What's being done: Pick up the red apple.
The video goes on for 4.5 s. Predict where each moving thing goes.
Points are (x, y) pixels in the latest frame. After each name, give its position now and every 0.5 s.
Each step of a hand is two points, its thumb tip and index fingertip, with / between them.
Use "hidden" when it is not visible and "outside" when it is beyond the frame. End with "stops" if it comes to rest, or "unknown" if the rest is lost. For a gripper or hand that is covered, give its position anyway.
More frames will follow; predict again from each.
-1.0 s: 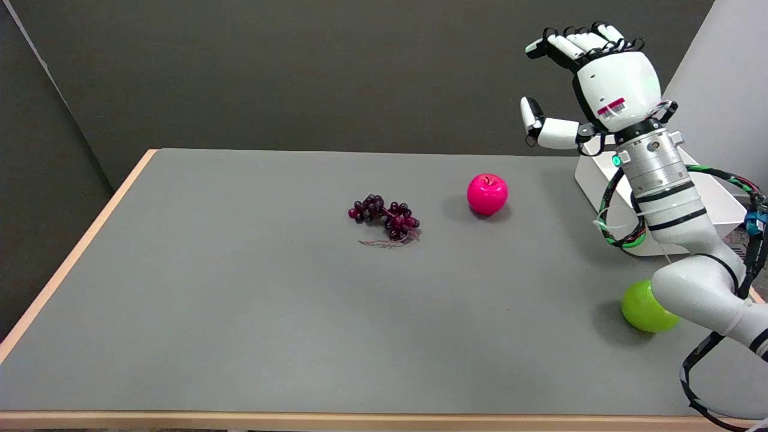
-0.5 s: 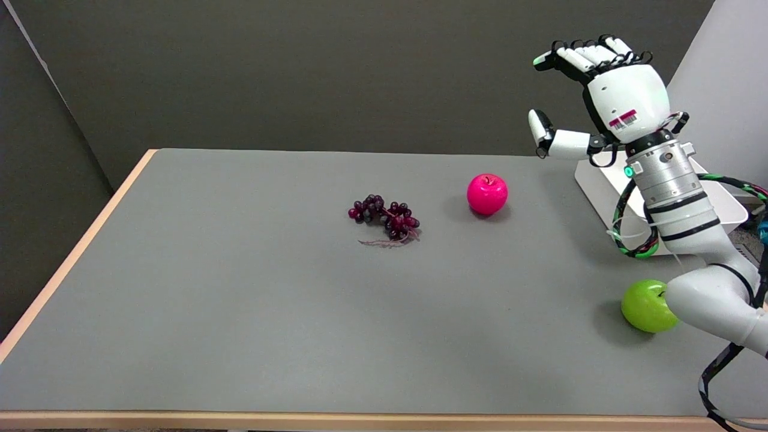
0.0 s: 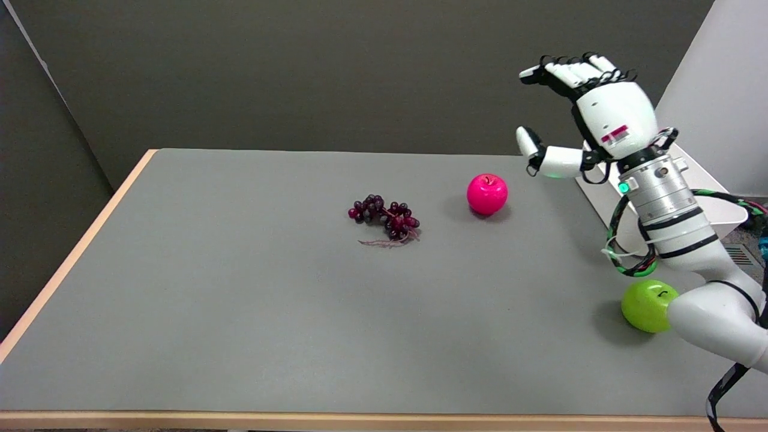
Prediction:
white five-fingered robot hand: (520, 130)/(521, 77) (482, 145)/(483, 91) (471, 143)/(474, 96) (465, 154)/(468, 113) (459, 166)/(462, 131) (460, 182)/(462, 149) (466, 200)/(466, 168) (466, 209)/(470, 173) (467, 217)/(475, 177) (467, 222)/(478, 180)

